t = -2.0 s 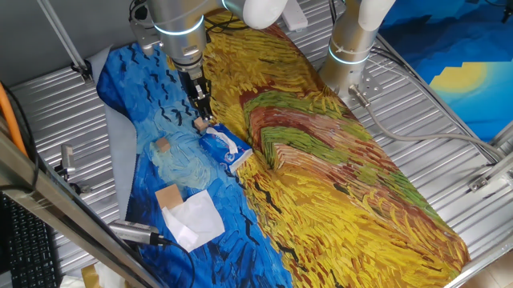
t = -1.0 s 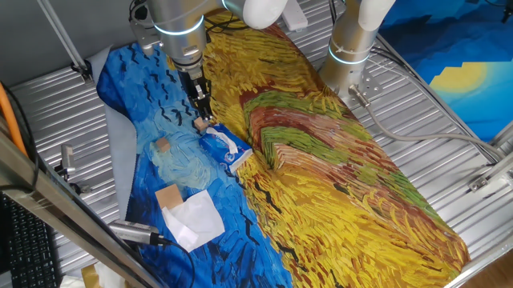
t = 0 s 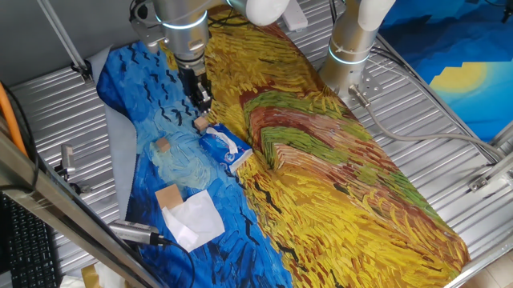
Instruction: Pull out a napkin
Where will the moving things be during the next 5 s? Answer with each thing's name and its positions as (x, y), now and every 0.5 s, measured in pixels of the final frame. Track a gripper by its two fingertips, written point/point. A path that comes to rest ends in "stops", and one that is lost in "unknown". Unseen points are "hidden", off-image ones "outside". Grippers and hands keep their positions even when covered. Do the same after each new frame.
gripper: (204, 115)/(193, 103) (199, 111)/(198, 109) (198, 110)/(198, 110) (198, 119)/(198, 119) (200, 128)/(200, 128) (205, 139)/(205, 139) stops

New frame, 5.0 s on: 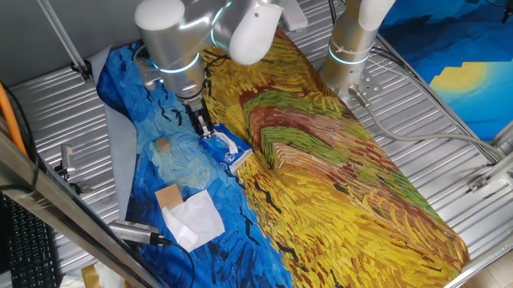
gripper: (207, 138)/(207, 138) (215, 139)/(215, 139) (219, 136)/(219, 136) stops

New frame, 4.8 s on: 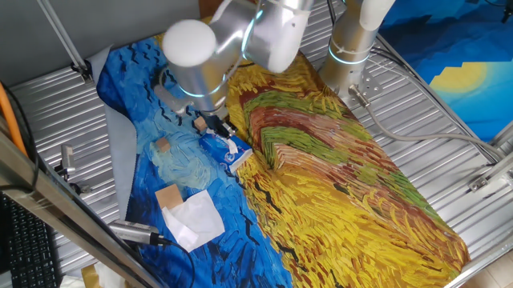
gripper: (222, 134)/(222, 134) (223, 134)/(223, 134) (224, 133)/(224, 133) (224, 133)/(224, 133) (225, 133)/(225, 133) (226, 132)/(226, 132) (226, 133)/(226, 133) (226, 132)/(226, 132) (232, 132)/(220, 133) (231, 135)/(220, 135) (227, 135)/(225, 135)

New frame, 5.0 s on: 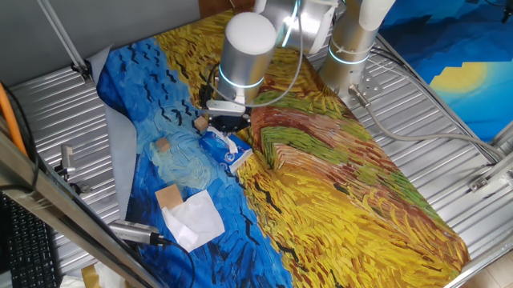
gripper: (227, 135)/(225, 135) (225, 134)/(225, 134) (225, 133)/(225, 133) (226, 131)/(226, 131) (226, 130)/(226, 130) (226, 130)/(226, 130) (226, 130)/(226, 130) (225, 128)/(225, 128) (225, 125)/(225, 125) (226, 121)/(226, 121) (227, 119)/(227, 119)

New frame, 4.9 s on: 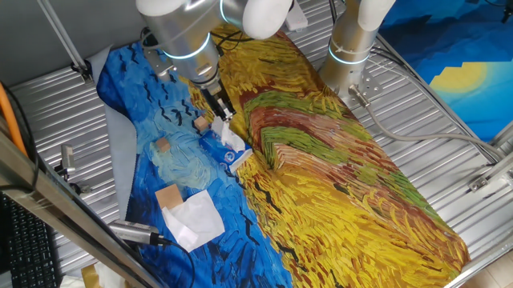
white paper napkin: (227, 134) (227, 130) (228, 126) (228, 123) (223, 124) (216, 131) (210, 145) (208, 154) (206, 163) (204, 170) (203, 177)
gripper: (227, 119)/(227, 119) (229, 116)/(229, 116) (230, 112)/(230, 112) (226, 105)/(226, 105) (215, 112)/(215, 112) (209, 122)/(209, 122) (203, 136)/(203, 136) (204, 149)/(204, 149) (201, 158)/(201, 158) (198, 163)/(198, 163) (198, 172)/(198, 172)

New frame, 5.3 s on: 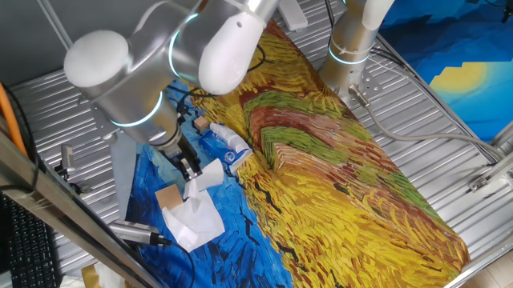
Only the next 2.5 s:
white paper napkin: (203, 181) (204, 184) (204, 186) (204, 188) (208, 206) (210, 210)

